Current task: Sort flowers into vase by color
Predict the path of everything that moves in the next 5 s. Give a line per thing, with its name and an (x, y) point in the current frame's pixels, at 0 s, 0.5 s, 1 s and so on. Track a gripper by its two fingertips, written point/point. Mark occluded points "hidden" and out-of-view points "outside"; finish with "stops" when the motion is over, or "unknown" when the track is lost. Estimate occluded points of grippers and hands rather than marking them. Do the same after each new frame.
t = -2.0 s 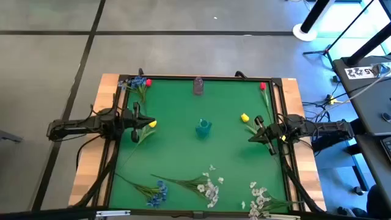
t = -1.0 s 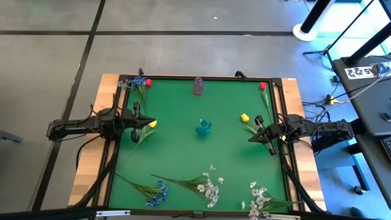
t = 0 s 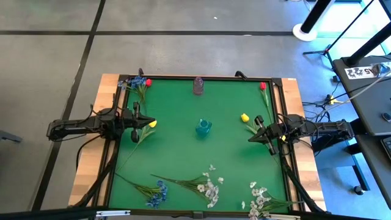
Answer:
yellow tulip: (255, 131) (255, 131) (255, 131) (255, 131) (255, 131) (255, 131) (252, 130) (235, 107) (208, 62) (204, 53) (206, 52)
robot's right gripper: (248, 141)/(248, 141) (248, 141)/(248, 141) (250, 135)/(250, 135) (237, 134)/(237, 133) (248, 130)/(251, 124) (248, 127)/(253, 123) (248, 124)/(249, 123) (220, 105)/(220, 105) (211, 49)/(211, 48) (205, 46)/(206, 46) (207, 44)/(207, 44)

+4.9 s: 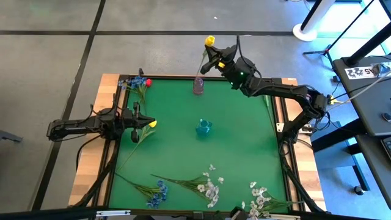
yellow tulip: (206, 52) (206, 51) (206, 51) (206, 52) (204, 59) (203, 67) (205, 75) stops
white flower bunch: (266, 202) (266, 202) (266, 202) (266, 202) (266, 202) (266, 202) (266, 202) (266, 202) (266, 202) (266, 202) (256, 192)
robot's right gripper: (206, 44)/(206, 44) (204, 47)/(205, 47) (204, 47)/(204, 47) (206, 44)/(206, 44) (204, 50)/(205, 50) (200, 64)/(204, 61) (219, 88)/(225, 82) (236, 146)/(241, 138) (262, 194)/(268, 188) (266, 206)/(270, 198) (259, 192)/(261, 189)

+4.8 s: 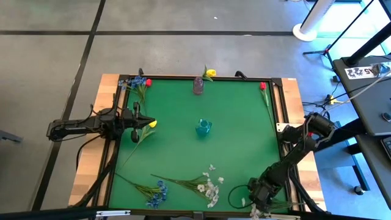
white flower bunch: (266, 202) (242, 177) (229, 166) (230, 173) (229, 175) (225, 166) (197, 136) (182, 72) (180, 56) (182, 53) (188, 60)
robot's right gripper: (265, 200)/(268, 193) (243, 176)/(243, 176) (228, 157)/(228, 156) (233, 169)/(235, 164) (239, 179)/(239, 168) (229, 162)/(229, 161) (202, 134)/(202, 133) (181, 64)/(181, 64) (183, 52)/(183, 52) (188, 51)/(188, 51) (193, 57)/(193, 57)

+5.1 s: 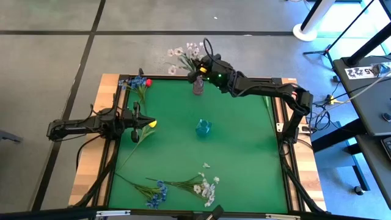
white flower bunch: (189, 62) (193, 62) (196, 61) (199, 61) (199, 60) (198, 59) (200, 61) (205, 64) stops
robot's right gripper: (193, 58)/(193, 58) (195, 69)/(197, 67) (198, 81)/(204, 76) (193, 80)/(199, 74) (186, 70)/(191, 66) (188, 59)/(190, 58) (195, 58)/(196, 58) (204, 70)/(206, 67) (209, 72)/(215, 66) (207, 83)/(213, 74) (211, 96)/(216, 86)

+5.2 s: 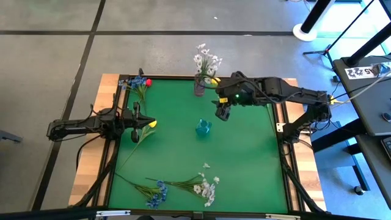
robot's right gripper: (212, 102)/(217, 91) (218, 112)/(222, 101) (221, 116)/(225, 106) (221, 118)/(225, 108) (221, 119)/(225, 109) (222, 119)/(226, 110) (223, 96)/(230, 86) (220, 79)/(229, 71) (223, 81)/(231, 72) (229, 117)/(235, 107) (226, 128)/(231, 117)

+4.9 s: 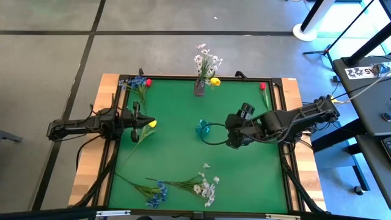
yellow tulip: (142, 137) (142, 137) (142, 137) (142, 137) (142, 137) (142, 137) (142, 137) (143, 137) (149, 134) (157, 137) (166, 147)
robot's left gripper: (154, 120)/(154, 120) (151, 116)/(151, 116) (150, 120)/(150, 120) (164, 123)/(164, 123) (165, 124)/(165, 124) (165, 131)/(165, 131) (162, 129)/(164, 133) (147, 127)/(151, 130) (153, 124)/(154, 125) (177, 130)/(177, 130) (174, 146)/(174, 146)
robot's right gripper: (226, 128)/(231, 117) (226, 128)/(231, 118) (226, 128)/(231, 118) (226, 128)/(231, 118) (226, 129)/(231, 119) (225, 129)/(230, 118) (226, 131)/(230, 121) (226, 131)/(230, 121) (226, 131)/(230, 121) (209, 139)/(212, 128) (174, 154)/(176, 142)

